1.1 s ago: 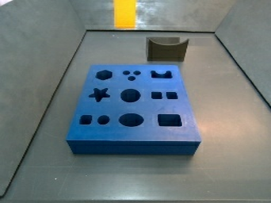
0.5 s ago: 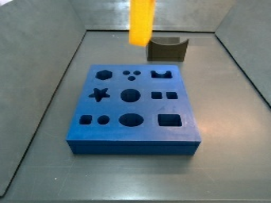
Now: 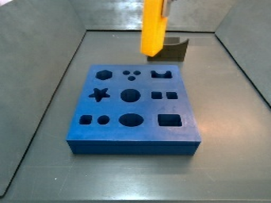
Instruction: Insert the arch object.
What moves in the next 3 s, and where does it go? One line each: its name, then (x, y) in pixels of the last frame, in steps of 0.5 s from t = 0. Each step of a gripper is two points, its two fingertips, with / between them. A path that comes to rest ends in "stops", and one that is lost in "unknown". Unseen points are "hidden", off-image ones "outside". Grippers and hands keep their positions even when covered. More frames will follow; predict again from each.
yellow arch block: (154, 28) (155, 32) (156, 38) (155, 46) (161, 52) (166, 60) (164, 69)
gripper: (167, 14)/(149, 11) (168, 23)/(154, 18) (162, 32)/(154, 25) (157, 42)/(155, 35) (162, 50)/(162, 42) (170, 59)/(168, 51) (167, 68)/(165, 60)

